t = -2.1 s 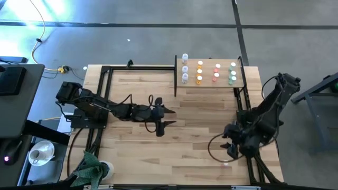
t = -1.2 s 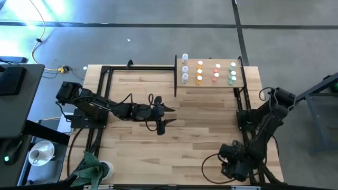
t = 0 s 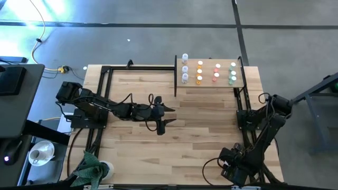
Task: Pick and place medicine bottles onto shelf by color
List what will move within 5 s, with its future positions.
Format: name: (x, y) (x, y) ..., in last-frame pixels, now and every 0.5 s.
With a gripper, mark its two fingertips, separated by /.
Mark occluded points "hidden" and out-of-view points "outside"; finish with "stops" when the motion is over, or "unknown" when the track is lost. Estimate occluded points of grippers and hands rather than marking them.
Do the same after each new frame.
robot's right gripper: (224, 165)/(228, 157) (224, 165)/(228, 157) (225, 163)/(227, 159) (221, 162)/(222, 158) (201, 150)/(202, 146) (201, 122)/(202, 118) (209, 94)/(211, 90) (223, 87)/(226, 85) (214, 82)/(217, 80) (212, 82)/(215, 80) (215, 80)/(217, 77)

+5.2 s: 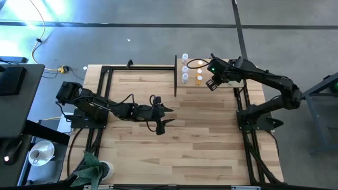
robot's right gripper: (215, 79)/(218, 77) (220, 80)/(223, 78) (218, 83)/(221, 80) (218, 83)/(221, 81) (217, 83)/(220, 81) (217, 83)/(220, 81) (217, 83)/(220, 81) (217, 82)/(221, 79) (216, 85)/(220, 82) (214, 97)/(217, 93) (213, 108)/(216, 104)

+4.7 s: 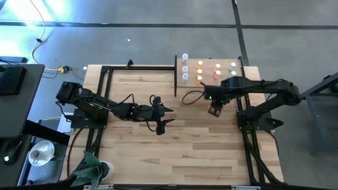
robot's left gripper: (173, 111)/(175, 119) (173, 111)/(175, 119) (174, 111)/(175, 119) (174, 111)/(175, 119) (174, 111)/(175, 119) (174, 111)/(175, 119) (173, 112)/(174, 120) (174, 120)/(173, 128) (176, 129)/(175, 135) (186, 135)/(184, 137) (188, 134)/(186, 135)
robot's right gripper: (214, 103)/(217, 99) (215, 112)/(217, 108) (213, 115)/(215, 110) (211, 113)/(211, 108) (208, 109)/(208, 105) (210, 109)/(209, 105) (206, 112)/(206, 110) (188, 123)/(188, 122) (182, 130)/(183, 129) stops

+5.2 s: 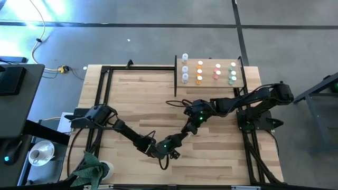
pink medicine bottle with white cap: (190, 133) (189, 135) (189, 135) (189, 135) (188, 135) (188, 134) (188, 132) (187, 124) (190, 118) stops
robot's left gripper: (188, 134)/(185, 134) (187, 134)/(185, 134) (187, 132)/(185, 132) (188, 130)/(185, 130) (188, 130)/(186, 130) (188, 129)/(186, 129) (187, 130)/(186, 130) (187, 123)/(187, 125) (192, 114)/(193, 117) stops
robot's right gripper: (182, 132)/(182, 131) (182, 134)/(183, 133) (182, 134)/(183, 133) (182, 134)/(183, 133) (182, 135)/(182, 134) (181, 135)/(182, 134) (180, 131)/(181, 128) (186, 122)/(186, 118) (197, 115)/(199, 110) (193, 118)/(196, 114) (192, 119)/(195, 115)

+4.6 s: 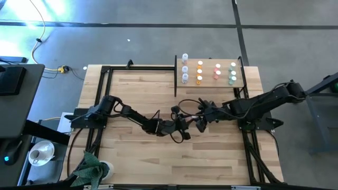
pink medicine bottle with white cap: (191, 117) (191, 117) (191, 117) (191, 117) (193, 115) (198, 106) (203, 99) (213, 89) (218, 80) (216, 77) hidden
robot's left gripper: (193, 115)/(194, 118) (193, 115)/(194, 118) (193, 115)/(194, 118) (193, 114)/(195, 118) (191, 112)/(194, 119) (190, 113)/(193, 119) (197, 123)/(197, 130) stops
robot's right gripper: (193, 119)/(195, 115) (192, 120)/(195, 115) (192, 119)/(195, 116) (192, 119)/(194, 116) (194, 117)/(196, 115) (199, 109)/(201, 107) (205, 100)/(206, 98) (214, 90)/(216, 88) (220, 82)/(223, 81) (218, 82)/(221, 81) (216, 82)/(219, 81)

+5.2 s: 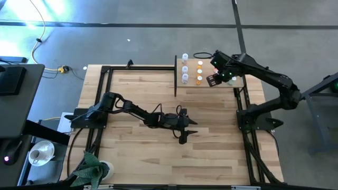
robot's left gripper: (197, 125)/(197, 132) (197, 125)/(197, 132) (197, 125)/(197, 132) (196, 123)/(196, 130) (190, 124)/(188, 131) (174, 115)/(172, 122) (156, 111)/(155, 117) (142, 107)/(140, 114) (137, 103)/(136, 110) stops
robot's right gripper: (216, 82)/(219, 80) (216, 81)/(220, 80) (215, 82)/(221, 80) (215, 77)/(220, 75) (221, 89)/(225, 85) (220, 101)/(222, 96) (216, 109)/(216, 103) (218, 110)/(218, 104) (223, 106)/(222, 101) (216, 111)/(216, 106) (213, 113)/(213, 108)

